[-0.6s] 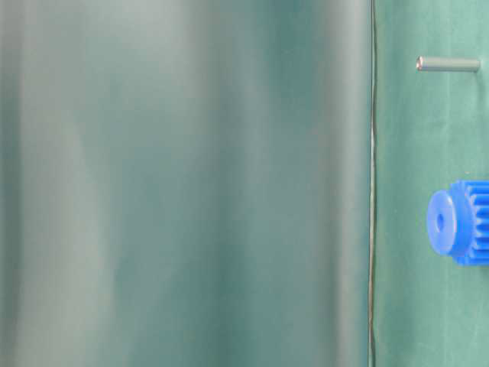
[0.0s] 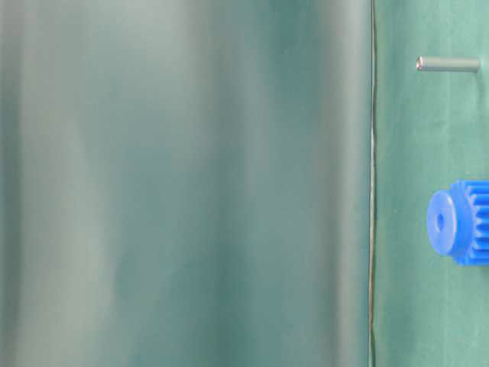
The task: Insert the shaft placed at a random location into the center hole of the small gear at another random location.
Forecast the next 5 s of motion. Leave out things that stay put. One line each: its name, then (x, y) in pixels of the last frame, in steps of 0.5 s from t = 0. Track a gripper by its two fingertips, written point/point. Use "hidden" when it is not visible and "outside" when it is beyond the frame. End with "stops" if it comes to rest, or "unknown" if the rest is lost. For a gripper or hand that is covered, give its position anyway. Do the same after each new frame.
silver metal shaft: (448, 64) (448, 64) (448, 64) (448, 64) (445, 64) (391, 69) (364, 81) (379, 162) (390, 222) stops
black robot gripper: outside outside (429, 74)/(403, 71) (433, 77)/(409, 73) (421, 76)/(413, 74) (364, 79)/(359, 78) (340, 92)/(337, 90) (351, 174)/(347, 171) (361, 235)/(357, 232) stops

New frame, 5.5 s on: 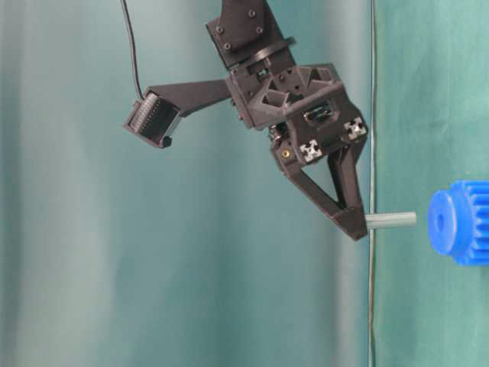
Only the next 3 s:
silver metal shaft: (385, 221) (392, 224) (429, 223) (439, 223) (450, 223) (461, 222) (461, 222)
black robot gripper: (359, 236)/(355, 233) (366, 239)/(361, 236) (402, 239)/(396, 236) (412, 241)/(400, 233) (422, 242)/(404, 231) (432, 243)/(407, 229) (397, 231)/(376, 218)

